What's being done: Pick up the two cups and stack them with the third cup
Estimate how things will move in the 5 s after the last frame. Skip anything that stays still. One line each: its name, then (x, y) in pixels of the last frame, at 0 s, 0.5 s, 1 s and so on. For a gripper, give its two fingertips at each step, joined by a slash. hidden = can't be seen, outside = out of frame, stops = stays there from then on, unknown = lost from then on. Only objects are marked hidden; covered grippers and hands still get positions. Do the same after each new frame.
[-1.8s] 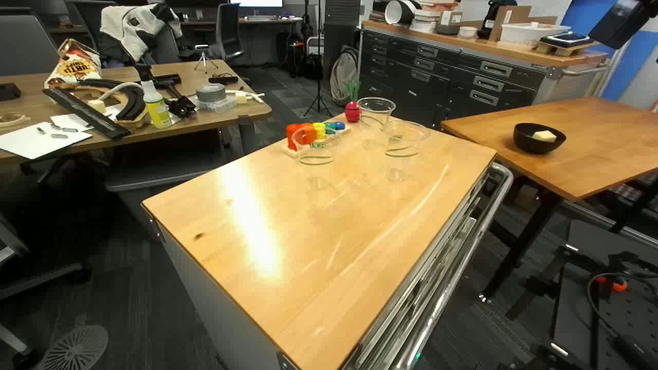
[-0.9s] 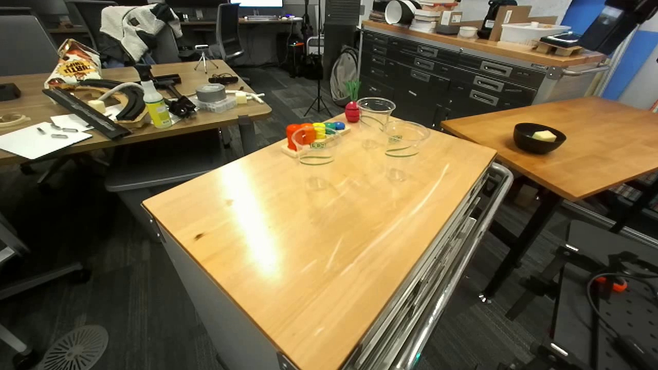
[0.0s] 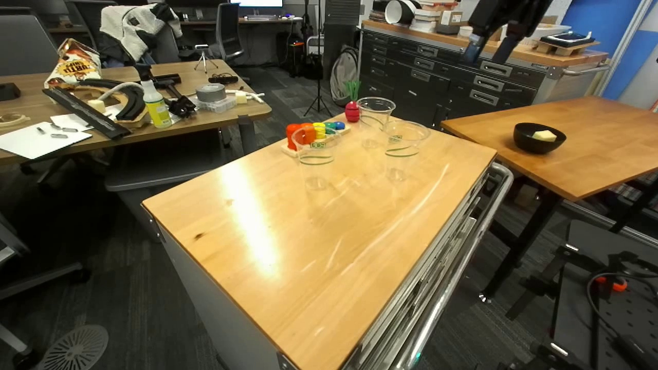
clear plastic cup: (402, 151) (402, 151) (402, 151) (402, 151) (402, 151) (403, 149) (408, 131) (415, 77) (422, 22) (392, 20) (376, 37)
gripper: (495, 65)/(468, 66) (443, 82)/(415, 86) (431, 105)/(405, 111) (438, 120)/(412, 127) (432, 130)/(412, 137) (424, 137)/(418, 139) (421, 130)/(419, 131) (446, 97)/(444, 97) outside outside (391, 20)/(389, 19)

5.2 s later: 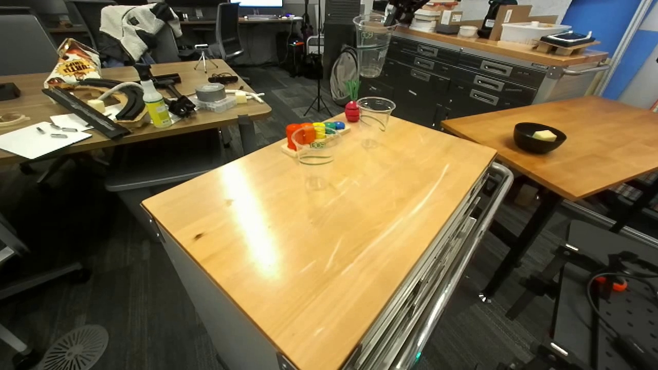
clear plastic cup: (373, 45) (372, 61) (376, 62) (378, 70) (380, 78) (379, 86) (375, 105) (373, 121) stops
gripper: (390, 32)/(388, 31) (389, 47)/(387, 46) (393, 48)/(391, 47) (393, 56)/(391, 55) (396, 64)/(395, 63) (394, 70)/(392, 70) (393, 79)/(387, 77) (402, 69)/(385, 64) (424, 30)/(401, 34) (414, 47)/(388, 57) (395, 76)/(364, 84)

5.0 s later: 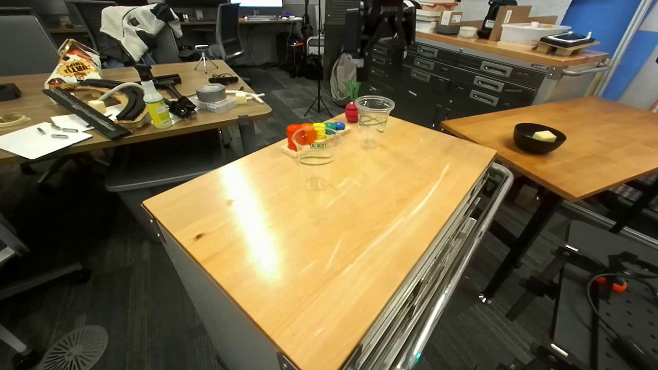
clear plastic cup: (316, 158) (316, 158) (316, 158) (327, 161) (338, 144) (349, 118) (364, 87) (381, 53) (385, 50) (382, 63) (379, 86)
gripper: (395, 76)/(364, 84) (373, 104)/(340, 111) (358, 132)/(326, 141) (355, 151)/(339, 157) (348, 151)/(346, 151) (359, 129)/(356, 129) (392, 58)/(389, 58) (409, 31)/(407, 31) (401, 55)/(399, 55) (400, 65)/(398, 65) (397, 67)/(395, 67)

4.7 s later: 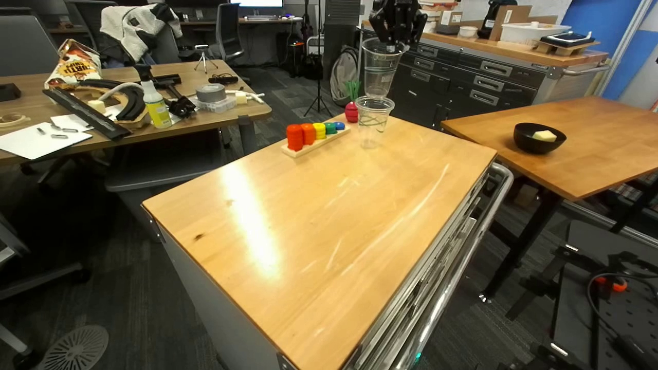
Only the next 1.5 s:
clear plastic cup: (380, 69) (378, 102) (376, 118) (375, 119)
gripper: (398, 65)/(396, 65) (398, 69)/(394, 69) (402, 63)/(380, 64) (411, 16)/(380, 15)

